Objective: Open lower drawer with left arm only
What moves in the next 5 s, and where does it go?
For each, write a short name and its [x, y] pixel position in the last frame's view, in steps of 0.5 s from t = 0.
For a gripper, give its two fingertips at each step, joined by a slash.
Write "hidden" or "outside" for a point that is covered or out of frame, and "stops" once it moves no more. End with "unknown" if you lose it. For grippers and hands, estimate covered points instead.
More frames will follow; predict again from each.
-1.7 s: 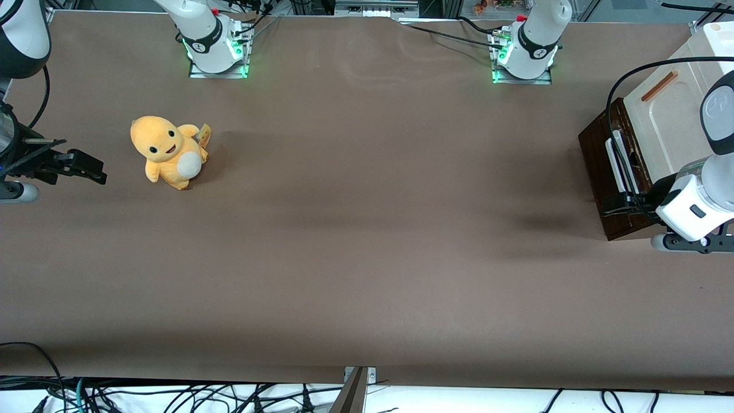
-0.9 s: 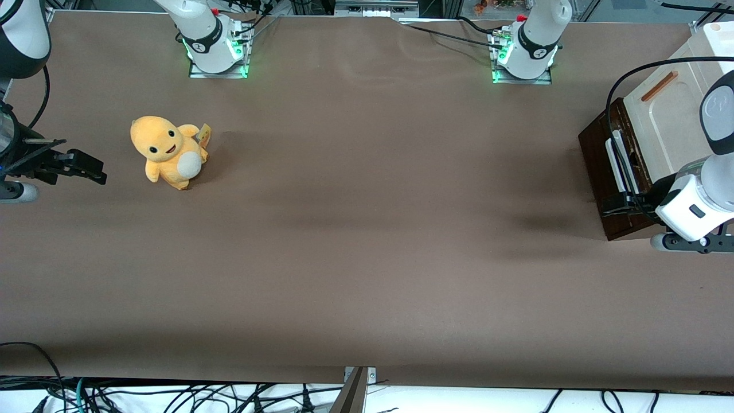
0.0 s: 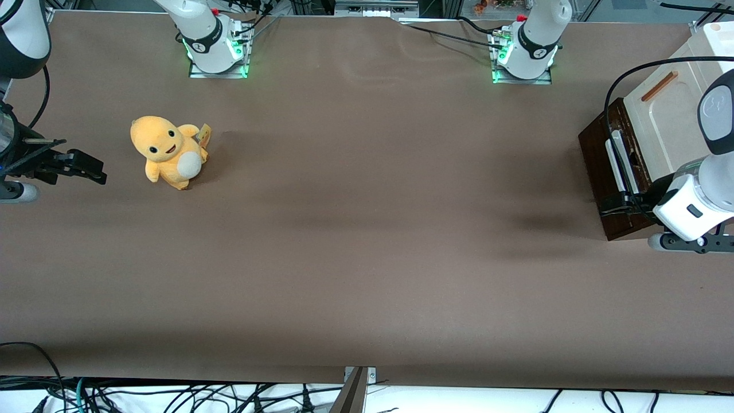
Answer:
gripper: [602, 211]/[645, 212] [602, 210]/[645, 211] [604, 209]/[647, 210] [604, 208]/[647, 209] [599, 203]/[644, 201] [582, 204]/[627, 197] [578, 201]/[620, 191] [570, 197]/[609, 185] [567, 196]/[603, 182] [568, 196]/[599, 182] [570, 189]/[596, 176]

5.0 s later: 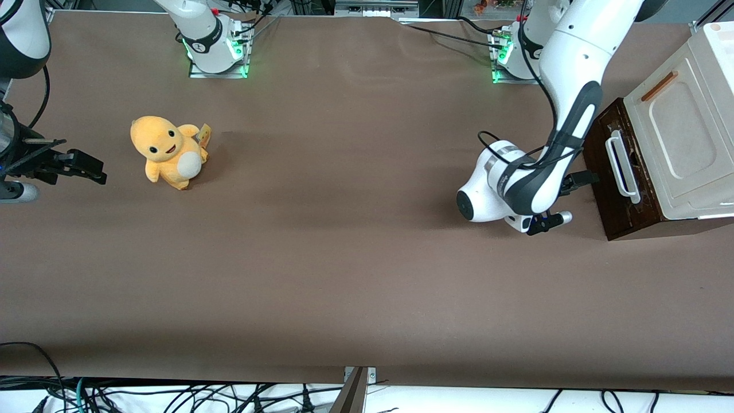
gripper: [570, 189]/[596, 176] [571, 185]/[596, 173] [573, 183]/[596, 170] [580, 181]/[602, 168] [587, 179]/[609, 166] [592, 180]/[614, 167] [600, 179]/[620, 168] [605, 179]/[625, 168] [612, 180]/[630, 170] [618, 177]/[630, 171] [619, 176]/[627, 172]

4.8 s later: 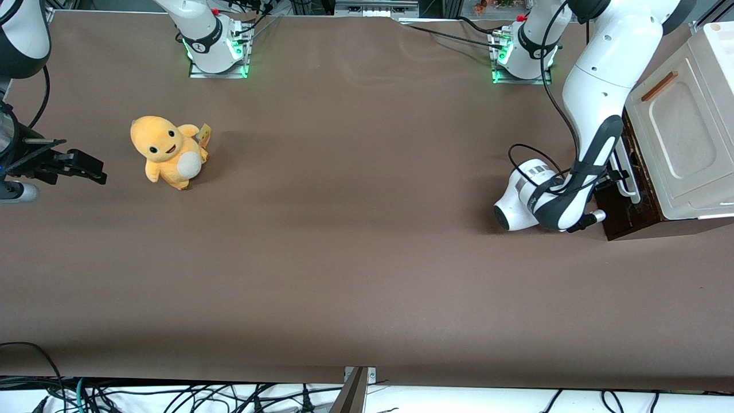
dark wooden lower drawer with white handle: [647, 165] [646, 165] [645, 165] [643, 165] [636, 165] [628, 165] [626, 165] [624, 165] stops
gripper: [620, 176]/[628, 172] [620, 176]/[624, 173] [620, 176]/[624, 173] [616, 176]/[620, 174] [608, 175]/[613, 173] [599, 175]/[604, 173] [597, 175]/[602, 173] [596, 175]/[601, 173] [593, 175]/[598, 173] stops

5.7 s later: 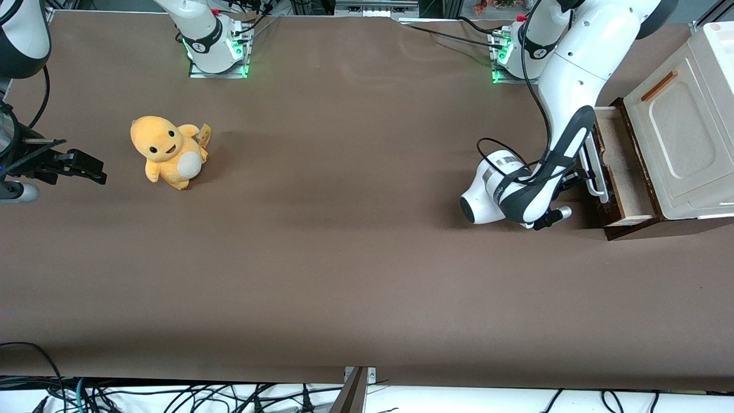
gripper: [589, 175]/[594, 172] [584, 173]/[588, 170] [575, 169]/[585, 163] [566, 172]/[584, 161] [555, 181]/[583, 168] [559, 184]/[588, 168] [568, 184]/[603, 169] [568, 181]/[610, 171] [576, 185]/[623, 176] [593, 189]/[642, 183] [613, 188]/[661, 187]

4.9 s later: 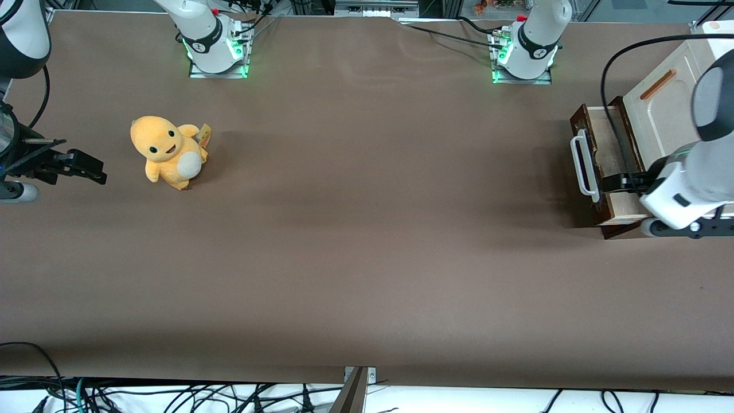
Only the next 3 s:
gripper: [609, 187]/[657, 186] [608, 201]/[656, 200] [613, 207]/[657, 209] stops

